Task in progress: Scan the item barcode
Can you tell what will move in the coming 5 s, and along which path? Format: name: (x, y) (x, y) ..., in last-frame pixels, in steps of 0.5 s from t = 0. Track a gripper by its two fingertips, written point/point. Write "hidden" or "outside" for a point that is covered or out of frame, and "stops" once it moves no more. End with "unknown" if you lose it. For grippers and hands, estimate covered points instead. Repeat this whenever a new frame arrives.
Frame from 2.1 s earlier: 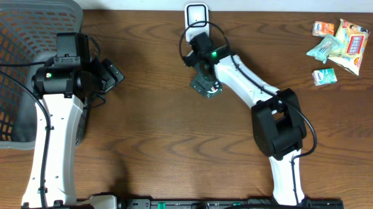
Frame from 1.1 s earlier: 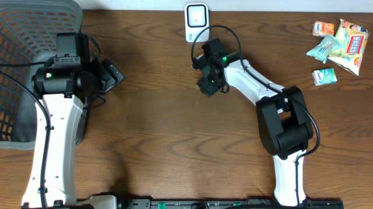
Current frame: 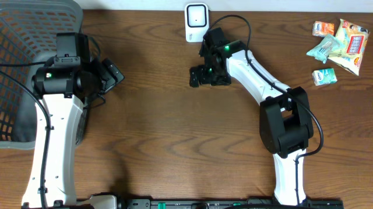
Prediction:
small dark packet with round white label: hidden (213, 77) (213, 77) (214, 79) (213, 79) (212, 75) hidden hidden hidden (216, 46) (216, 46)
robot's right gripper: (191, 82)/(214, 82) (206, 69)/(225, 83) (205, 66)/(222, 81) (209, 75)/(223, 82) (207, 79)/(222, 80) (203, 64)/(217, 65) (199, 12)/(214, 12) outside (198, 8)/(214, 9) outside/(270, 2) (217, 25)/(241, 25)

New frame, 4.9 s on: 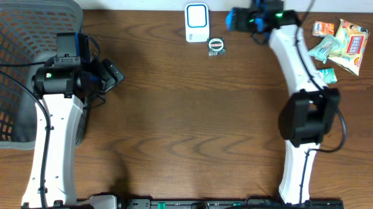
small dark packet with round white label: (216, 46) (216, 46) hidden (259, 51) (304, 57) (309, 60) stops
robot's right gripper: (227, 20)/(250, 22) (203, 43)/(226, 38) (213, 49)/(227, 46) (239, 51)/(252, 51) (302, 59)/(327, 63) (306, 42)/(336, 50) (275, 45)/(308, 52) (275, 87)/(307, 93) (270, 123)/(301, 132) (268, 126)/(299, 134) (268, 121)/(298, 130)

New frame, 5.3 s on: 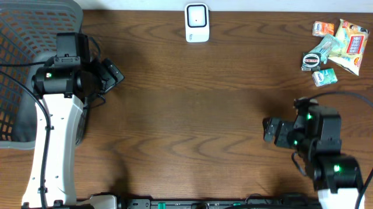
robot's right gripper: (265, 121)/(295, 126) (264, 121)/(294, 122) (264, 122)/(294, 120) (265, 119)/(296, 115) (266, 116)/(298, 112) (265, 116)/(297, 112) (261, 120)/(292, 117) stops

